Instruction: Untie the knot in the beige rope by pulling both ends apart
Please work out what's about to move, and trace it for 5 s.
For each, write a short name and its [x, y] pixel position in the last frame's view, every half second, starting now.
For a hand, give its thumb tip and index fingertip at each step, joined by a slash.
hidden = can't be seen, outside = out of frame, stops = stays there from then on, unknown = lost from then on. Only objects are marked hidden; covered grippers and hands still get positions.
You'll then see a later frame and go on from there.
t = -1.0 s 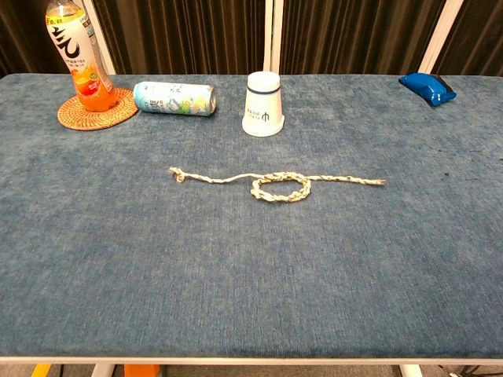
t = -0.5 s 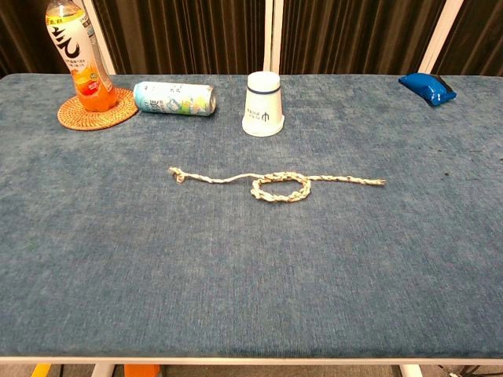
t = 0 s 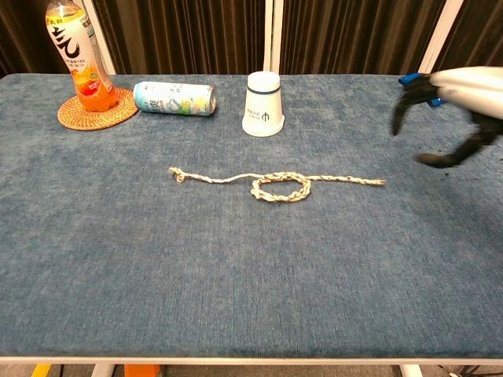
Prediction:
beige rope: [277, 182] [277, 182] [278, 182] [280, 182] [282, 177] [283, 177] [284, 177] [284, 178] [285, 178] [288, 176] [294, 173]
left robot hand: outside outside outside outside [23, 141]/[60, 78] [172, 159]/[189, 137] [208, 173]/[219, 163] [217, 181]/[222, 174] [219, 183]/[221, 177] [208, 178]/[209, 172] [153, 165]/[154, 159]
right robot hand: [417, 158]/[395, 134] [345, 173]/[331, 158] [334, 184]/[324, 174] [335, 178]/[332, 171] [347, 155]/[343, 149] [344, 151]/[341, 145] [345, 153]/[342, 148] [346, 154]/[343, 148] [347, 155]/[344, 150] [365, 149]/[361, 143] [430, 135]/[426, 129]

